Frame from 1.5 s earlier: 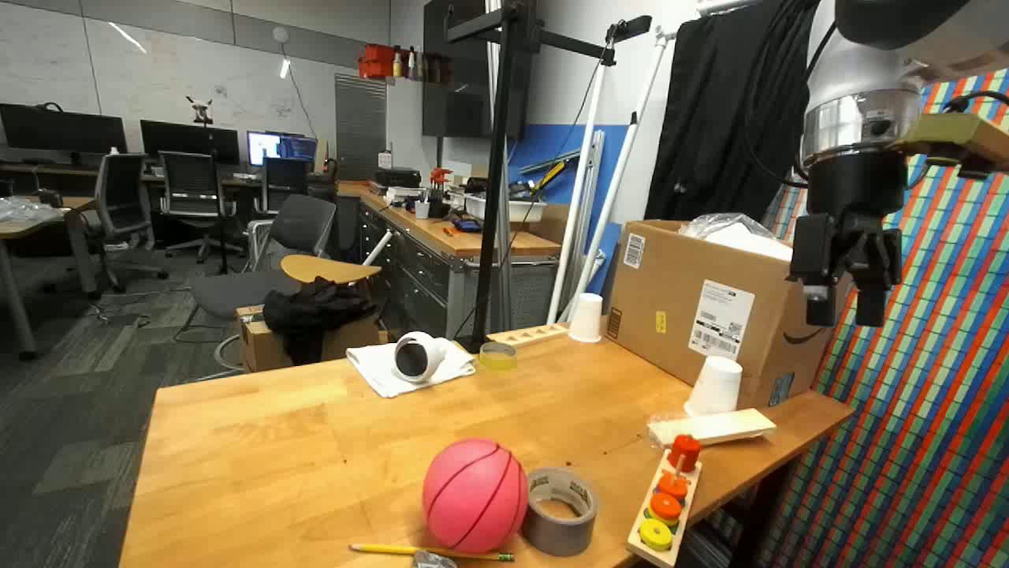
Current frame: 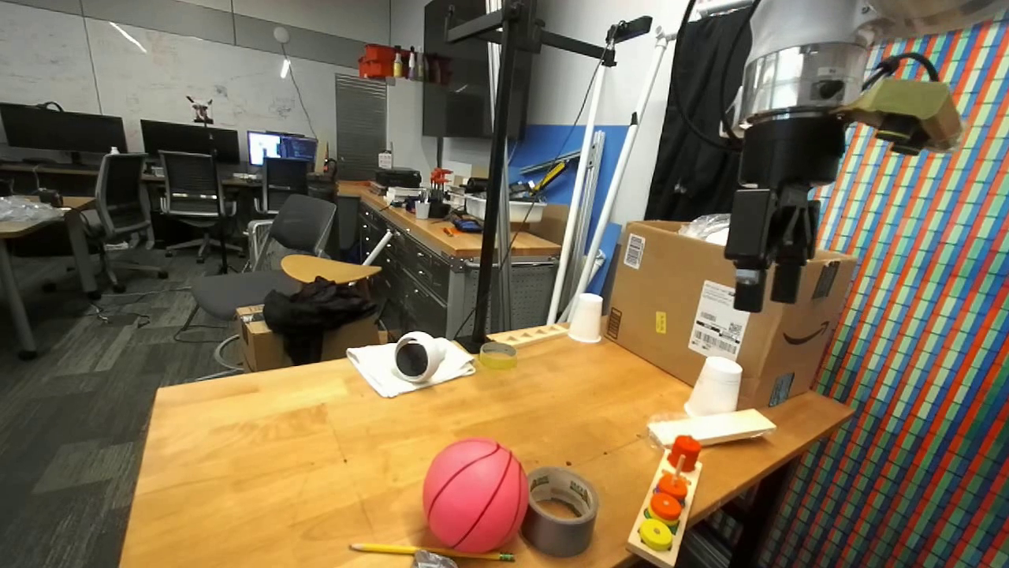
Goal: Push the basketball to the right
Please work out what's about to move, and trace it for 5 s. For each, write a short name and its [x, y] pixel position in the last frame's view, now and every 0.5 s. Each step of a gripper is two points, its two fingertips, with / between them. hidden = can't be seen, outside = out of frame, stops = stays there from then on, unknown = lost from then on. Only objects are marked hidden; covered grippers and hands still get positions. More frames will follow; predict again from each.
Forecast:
pink basketball: [475, 495] [475, 495] [475, 495] [475, 495] [475, 495] [475, 495] [475, 495] [477, 494] [501, 461] [559, 422] [616, 411]
grey duct tape roll: [558, 511] [558, 511] [558, 511] [558, 511] [558, 511] [558, 511] [558, 511] [558, 511] [571, 506] [580, 502] [580, 502]
gripper: [782, 300]/[749, 310] [653, 316]/[622, 327] [536, 406]/[501, 419] [485, 466]/[454, 485] [476, 495]/[441, 518] [469, 556]/outside outside [430, 556]/outside [480, 464]/[453, 494] [579, 309]/[564, 335] [605, 271]/[586, 300]

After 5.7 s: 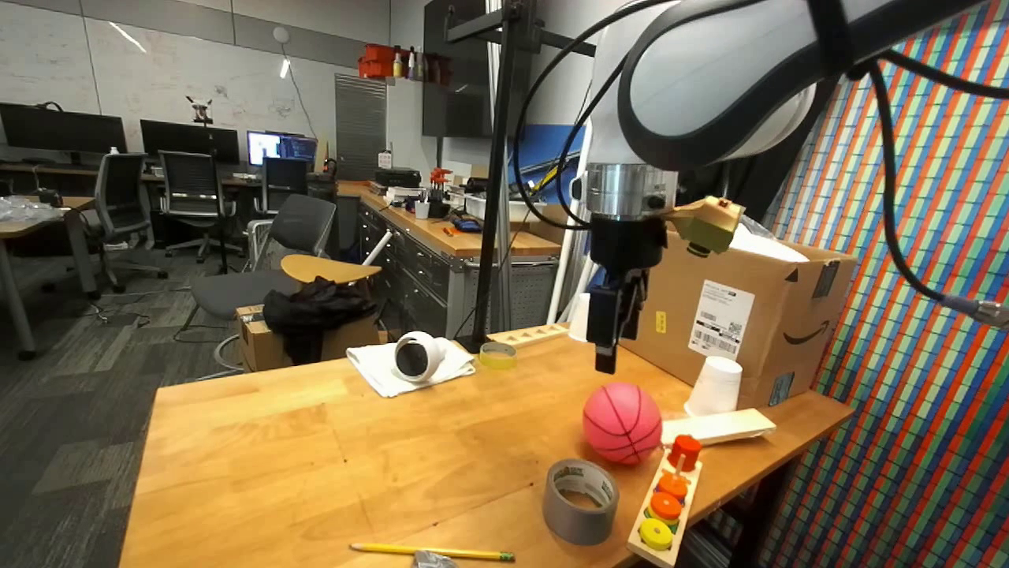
pink basketball: [623, 423] [622, 431] [621, 440] [625, 445] [628, 447] [624, 442] [615, 432] [607, 421] [605, 423] [606, 430] [608, 436]
gripper: [627, 336]/[607, 368] [620, 422]/[599, 444] [621, 455]/[604, 473] [634, 478]/[619, 495] [636, 471]/[624, 489] [635, 441]/[621, 455] [604, 376]/[590, 393] [600, 336]/[589, 362] [631, 417]/[618, 440] [651, 437]/[640, 451] [642, 424]/[634, 448]

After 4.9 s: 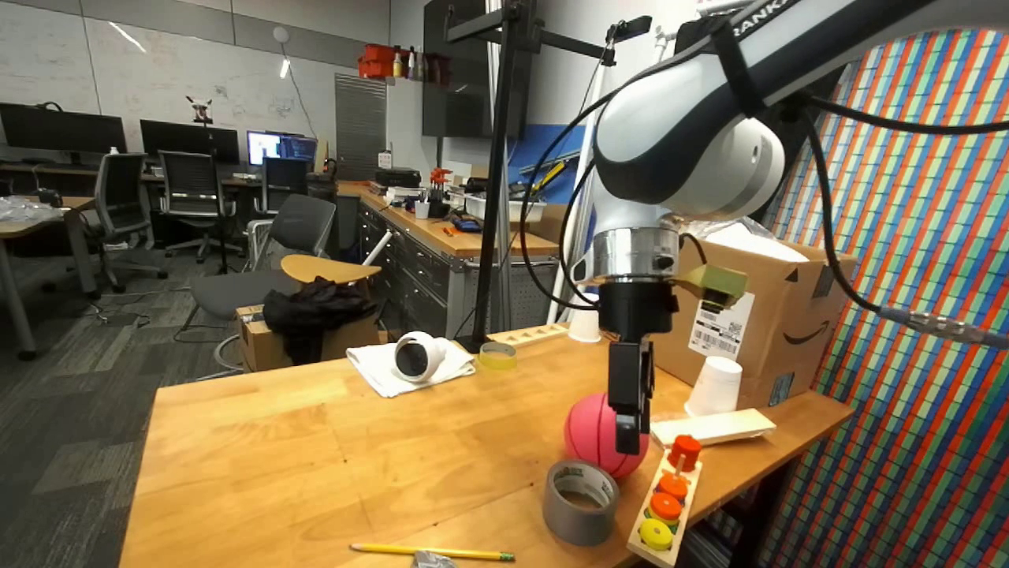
pink basketball: [607, 435] [611, 437] [616, 440] [616, 440] [616, 440] [616, 440] [617, 436] [619, 401] [629, 379] [639, 362] [633, 353]
gripper: [641, 432]/[631, 453] [642, 419]/[639, 455] [633, 429]/[648, 488] [627, 434]/[642, 493] [615, 448]/[619, 497] [599, 465]/[595, 507] [607, 459]/[598, 494] [619, 323]/[610, 350] [629, 291]/[621, 324] [630, 353]/[625, 391] [628, 375]/[624, 415]

